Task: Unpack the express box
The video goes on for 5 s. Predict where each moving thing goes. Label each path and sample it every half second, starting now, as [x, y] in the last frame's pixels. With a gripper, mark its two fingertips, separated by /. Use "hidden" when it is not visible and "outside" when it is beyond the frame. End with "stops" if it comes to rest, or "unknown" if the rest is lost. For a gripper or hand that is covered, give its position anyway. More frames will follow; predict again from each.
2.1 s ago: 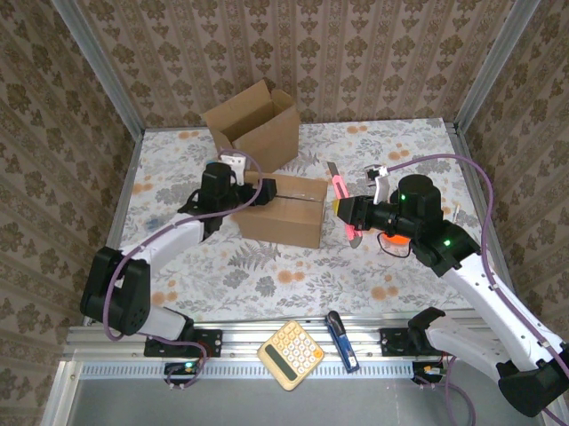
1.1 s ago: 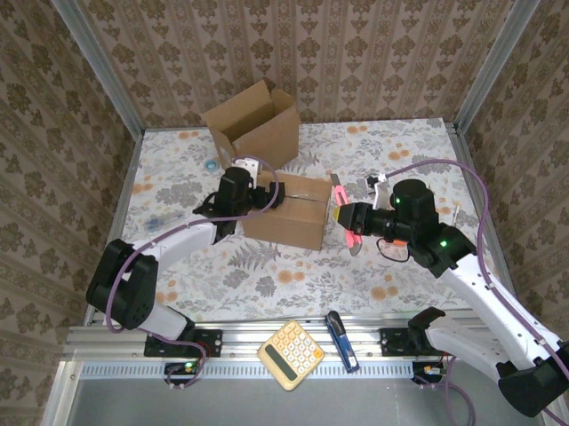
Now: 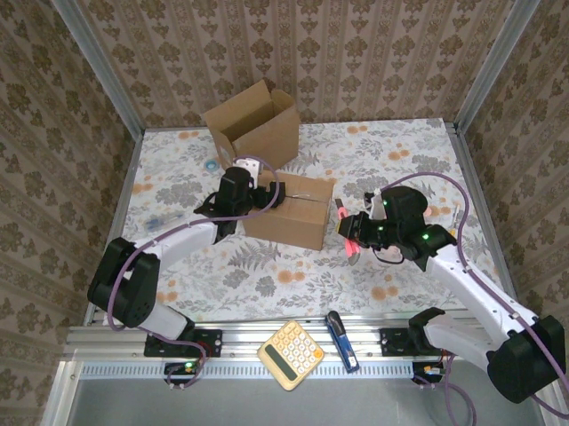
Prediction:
taped cardboard express box: [287, 210] [287, 210] [287, 210] [287, 210] [287, 210] [287, 210] [287, 210] [287, 210] [288, 211] [289, 211] [294, 228]
pink utility knife: [347, 233] [344, 232] [343, 230] [343, 230] [342, 230] [339, 231] [335, 237] [333, 243] [336, 251] [344, 258] [355, 262]
robot's left gripper: [252, 182]/[280, 186] [252, 182]/[280, 186] [252, 182]/[280, 186] [252, 182]/[280, 186] [252, 183]/[280, 186] [252, 183]/[280, 186] [252, 183]/[280, 186] [252, 183]/[280, 187] [252, 183]/[280, 187] [253, 183]/[281, 187] [260, 203]/[287, 206]
robot's right gripper: [337, 229]/[340, 231] [335, 228]/[338, 230] [333, 226]/[336, 228] [332, 225]/[335, 227] [332, 227]/[334, 229] [328, 230]/[330, 231] [324, 236]/[327, 238] [321, 243]/[324, 244] [320, 252]/[323, 254] [330, 260]/[333, 261] [346, 260]/[350, 261]

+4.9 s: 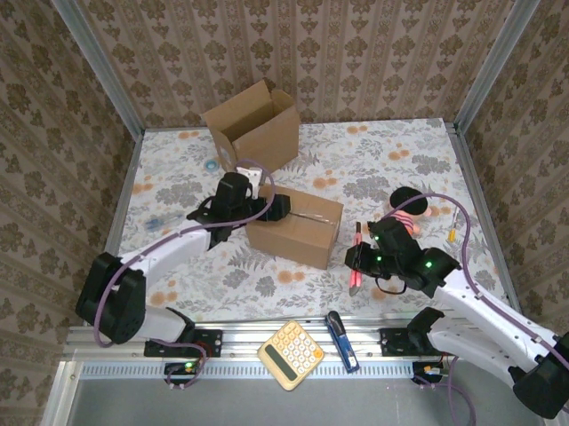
taped cardboard express box: [294, 226] [294, 234] [294, 231] [294, 228] [294, 224] [294, 225] [293, 227] [293, 227] [292, 227] [285, 224] [281, 220]
pink utility knife: [357, 259] [348, 275] [338, 268] [345, 235] [330, 196] [321, 178] [315, 164] [357, 189] [351, 234] [342, 226] [336, 218]
robot's left gripper: [260, 198]/[286, 201] [253, 193]/[282, 196] [256, 179]/[284, 187] [242, 181]/[271, 189] [231, 207]/[261, 214] [245, 229]/[275, 240] [243, 228]/[273, 238] [222, 206]/[254, 211] [241, 198]/[269, 201] stops
robot's right gripper: [347, 258]/[350, 260] [341, 274]/[345, 275] [333, 264]/[338, 266] [345, 237]/[350, 239] [328, 197]/[332, 198] [289, 174]/[293, 174] [310, 165]/[314, 166] [350, 192]/[354, 192] [345, 232]/[349, 233] [335, 224]/[339, 224] [329, 217]/[334, 217]

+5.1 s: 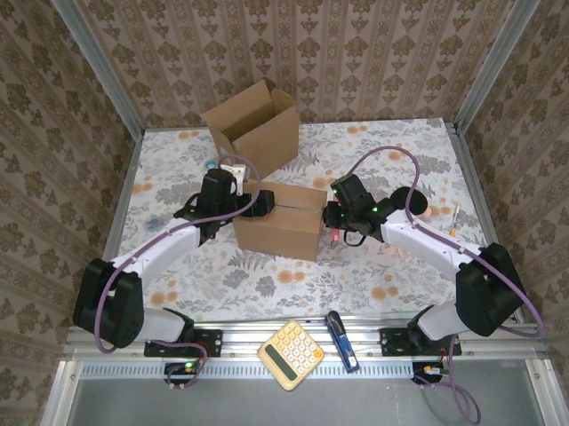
pink utility knife: [335, 217] [343, 209] [343, 219] [343, 229] [343, 235] stops
robot's right gripper: [329, 215]/[333, 216] [335, 210]/[339, 211] [331, 233]/[334, 234] [333, 237]/[336, 238] [333, 237]/[336, 239] [332, 237]/[334, 238] [331, 237]/[334, 238] [332, 241]/[334, 242] [332, 236]/[334, 237] stops

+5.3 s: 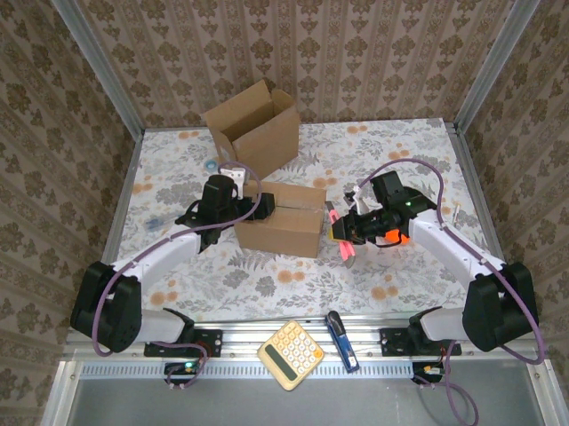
pink utility knife: [340, 235] [339, 236] [337, 237] [336, 244] [335, 253] [336, 259] [347, 255] [347, 255] [345, 256] [342, 257] [338, 257]
robot's left gripper: [242, 197]/[270, 199] [242, 197]/[270, 199] [242, 198]/[270, 199] [242, 198]/[270, 199] [243, 197]/[270, 199] [243, 196]/[271, 198] [244, 193]/[272, 196] [242, 188]/[271, 192] [242, 184]/[270, 188] [225, 182]/[256, 187] [236, 240]/[236, 240]
robot's right gripper: [329, 237]/[332, 238] [326, 238]/[329, 239] [325, 241]/[328, 242] [323, 249]/[326, 249] [322, 257]/[325, 258] [323, 264]/[326, 264] [339, 255]/[342, 256] [337, 255]/[340, 257] [339, 256]/[342, 257] [333, 251]/[345, 258] [344, 229]/[370, 238]

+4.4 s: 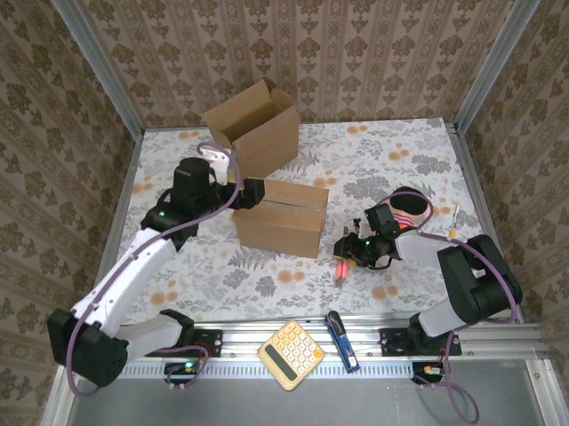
robot's left gripper: [231, 178]/[261, 183] [231, 228]/[237, 229] [249, 240]/[249, 240] [249, 223]/[249, 223] [248, 216]/[249, 216] [219, 224]/[240, 218] [241, 209]/[261, 197] [249, 208]/[268, 196] [252, 207]/[271, 194] [254, 209]/[273, 197] [255, 210]/[274, 198]
robot's right gripper: [336, 254]/[344, 258] [343, 243]/[368, 254] [325, 178]/[351, 180] [289, 180]/[311, 183] [285, 193]/[308, 198] [287, 196]/[311, 203] [286, 198]/[310, 204] [286, 199]/[310, 205] [286, 199]/[310, 205] [283, 199]/[311, 198] [285, 204]/[316, 196]

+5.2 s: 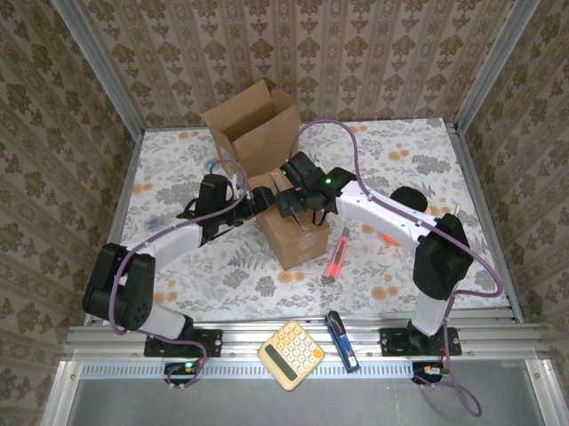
taped cardboard express box: [289, 216] [290, 216] [292, 214] [294, 213] [297, 213] stops
robot's left gripper: [255, 211]/[274, 199] [254, 215]/[274, 204] [257, 215]/[276, 204] [259, 215]/[277, 204] [260, 217]/[278, 207] [261, 211]/[281, 202] [261, 199]/[282, 191] [255, 198]/[278, 192] [255, 200]/[280, 197] [252, 190]/[283, 193] [254, 194]/[288, 203]
robot's right gripper: [287, 203]/[318, 192] [291, 201]/[321, 186] [295, 191]/[323, 173] [300, 183]/[327, 163] [317, 166]/[346, 147] [308, 173]/[340, 156] [308, 184]/[335, 169] [314, 186]/[333, 176] [319, 185]/[323, 183] [324, 189]/[324, 189] [320, 198]/[321, 198]

